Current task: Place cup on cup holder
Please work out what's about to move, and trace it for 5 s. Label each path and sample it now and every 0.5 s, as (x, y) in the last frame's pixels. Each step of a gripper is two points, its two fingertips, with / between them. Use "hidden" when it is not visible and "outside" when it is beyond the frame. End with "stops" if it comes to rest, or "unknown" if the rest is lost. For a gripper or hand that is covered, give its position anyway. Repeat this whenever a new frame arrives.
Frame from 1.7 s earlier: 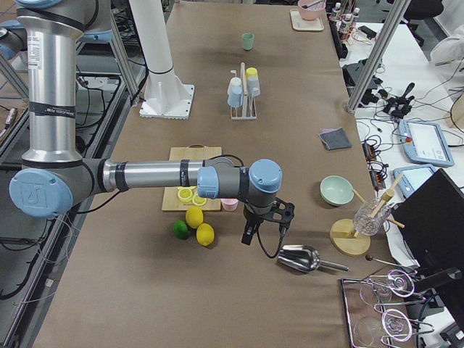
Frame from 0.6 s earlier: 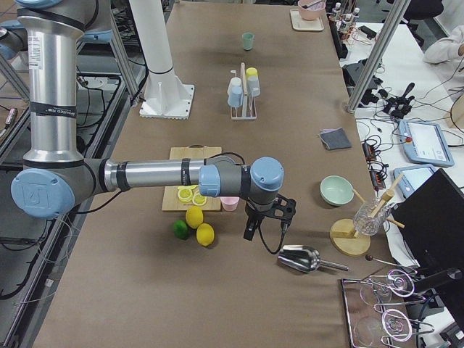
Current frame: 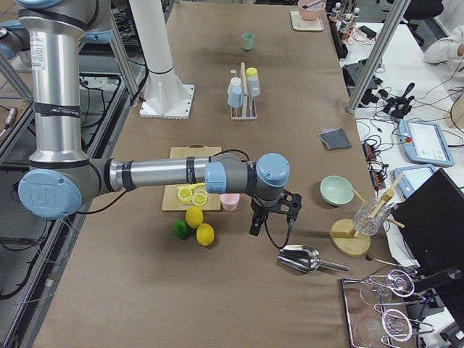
robot's left gripper: outside/(259, 0) outside/(259, 0) outside/(260, 0) outside/(263, 3) (271, 6)/(272, 13) (273, 17)/(271, 25) (268, 26)/(267, 33) (263, 32)/(262, 39) (253, 40)/(252, 47) (249, 42)/(248, 49) (247, 42)/(246, 48)
robot's right gripper: (262, 208)/(255, 231) (265, 215)/(260, 238) (267, 215)/(263, 237) (272, 202)/(267, 222) (269, 189)/(264, 208) (261, 185)/(258, 203) (252, 185)/(252, 204) (242, 187)/(242, 205) (237, 189)/(238, 208) stops

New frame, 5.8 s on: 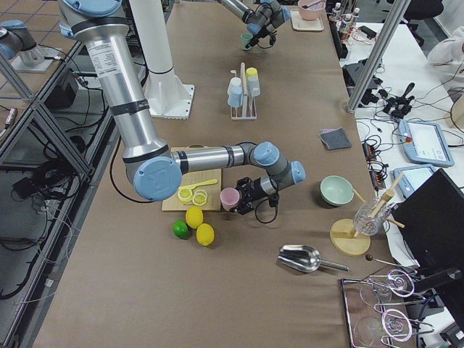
pink cup: (230, 199) (229, 199) (229, 199) (231, 197) (236, 194) (241, 191) (246, 186) (250, 181) (253, 175) (255, 172) hidden
green cup: (247, 41) (247, 41) (246, 41) (245, 41) (245, 41) (244, 40) (243, 37) (245, 31) (250, 20) (253, 14) hidden
robot's left gripper: (246, 42)/(245, 49) (245, 43)/(244, 49) (245, 43)/(244, 49) (244, 43)/(243, 50) (243, 43)/(241, 49) (242, 43)/(241, 49) (241, 42)/(240, 47) (242, 37)/(242, 42) (250, 24)/(248, 29) (258, 16)/(253, 21) (262, 9)/(258, 15)
robot's right gripper: (230, 193)/(231, 211) (228, 195)/(228, 212) (227, 197)/(227, 212) (226, 197)/(226, 210) (231, 195)/(231, 209) (240, 189)/(240, 203) (247, 183)/(246, 198) (251, 178)/(251, 193) (256, 170)/(256, 185) (260, 161)/(261, 176) (264, 146)/(265, 161)

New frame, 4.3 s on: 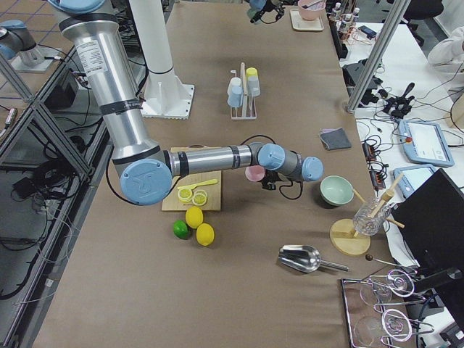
pink cup: (255, 172) hidden hidden hidden (265, 136) (263, 133) (260, 129) (264, 117) (268, 106) (271, 100) (271, 98)
green cup: (253, 14) hidden hidden hidden hidden hidden hidden hidden (267, 2) (258, 5) (256, 11)
robot's left gripper: (255, 18)/(251, 23) (260, 12)/(256, 18) (264, 8)/(259, 14) (265, 7)/(261, 13) (266, 6)/(261, 12) (266, 5)/(262, 12) (266, 5)/(262, 12) (268, 5)/(264, 12) (267, 5)/(262, 11) (258, 6)/(253, 12) (253, 11)/(249, 17)
robot's right gripper: (258, 165)/(259, 180) (262, 153)/(263, 168) (267, 138)/(267, 153) (269, 129)/(270, 142) (268, 126)/(271, 137) (263, 126)/(268, 136) (258, 122)/(265, 130) (259, 111)/(268, 118) (263, 99)/(274, 104) (263, 96)/(277, 97) (258, 98)/(272, 96)

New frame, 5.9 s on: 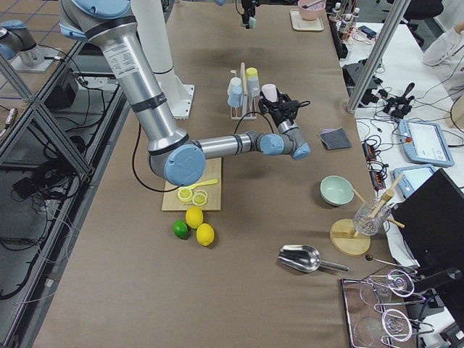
pink cup: (270, 94) (268, 89) (266, 83) (261, 81) (257, 79) (255, 81) (255, 87) (255, 92) stops
robot's left gripper: (252, 26)/(248, 30) (254, 30)/(250, 34) (254, 31)/(250, 35) (254, 31)/(250, 35) (254, 31)/(250, 35) (253, 32)/(249, 36) (253, 33)/(249, 37) (253, 33)/(249, 37) (258, 35)/(253, 38) (262, 34)/(256, 35) (263, 26)/(254, 26)
robot's right gripper: (261, 92)/(274, 89) (263, 87)/(276, 84) (257, 82)/(269, 78) (252, 77)/(264, 73) (249, 76)/(260, 72) (247, 77)/(258, 73) (246, 78)/(261, 73) (249, 78)/(264, 74) (254, 79)/(270, 77) (258, 82)/(272, 84) (269, 83)/(281, 89)

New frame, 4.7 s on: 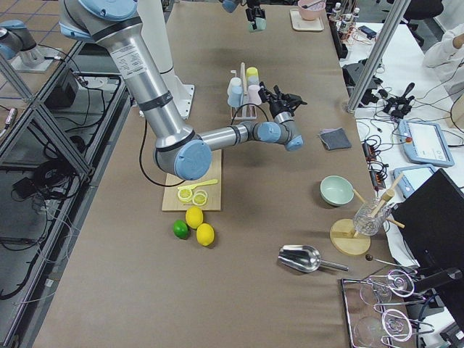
green cup: (257, 25) (259, 18) (252, 25) (243, 35) (237, 42) (232, 47) (229, 52) (230, 56) (232, 59) (233, 62) (234, 64)
robot's left gripper: (262, 31)/(255, 32) (265, 24)/(256, 23) (270, 24)/(259, 24) (257, 36)/(246, 39) (242, 44)/(232, 48) (237, 50)/(227, 54) (238, 50)/(228, 55) (239, 55)/(229, 60) (240, 59)/(231, 64) (242, 62)/(234, 67) (243, 64)/(234, 70)
robot's right gripper: (261, 83)/(274, 86) (274, 84)/(283, 92) (283, 85)/(286, 99) (287, 93)/(284, 112) (279, 106)/(275, 125) (269, 116)/(264, 136) (260, 139)/(257, 158) (261, 159)/(263, 178) (269, 171)/(276, 190) (269, 181)/(278, 200) (256, 191)/(264, 211)

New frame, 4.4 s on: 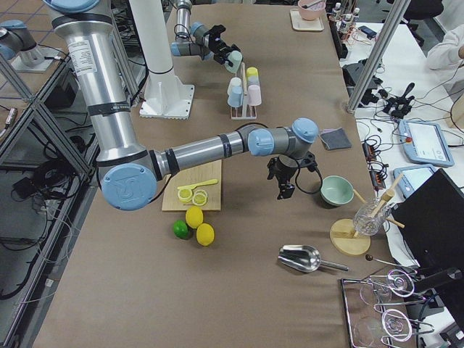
green cup: (233, 62) (234, 64) (234, 66) (233, 72) (231, 78) stops
robot's left gripper: (242, 61)/(233, 67) (243, 64)/(234, 70) (243, 65)/(234, 71) (243, 65)/(232, 71) (244, 59)/(232, 66) (262, 41)/(250, 49) (300, 33)/(288, 44) (302, 32)/(294, 44) (288, 22)/(283, 35) (270, 13)/(269, 23) (248, 6)/(251, 13)
robot's right gripper: (270, 180)/(279, 198) (258, 189)/(267, 208) (248, 206)/(253, 227) (243, 220)/(246, 244) (245, 226)/(244, 251) (245, 227)/(242, 252) (245, 226)/(242, 251) (250, 225)/(246, 249) (250, 218)/(244, 242) (249, 221)/(243, 245) (248, 224)/(242, 248)

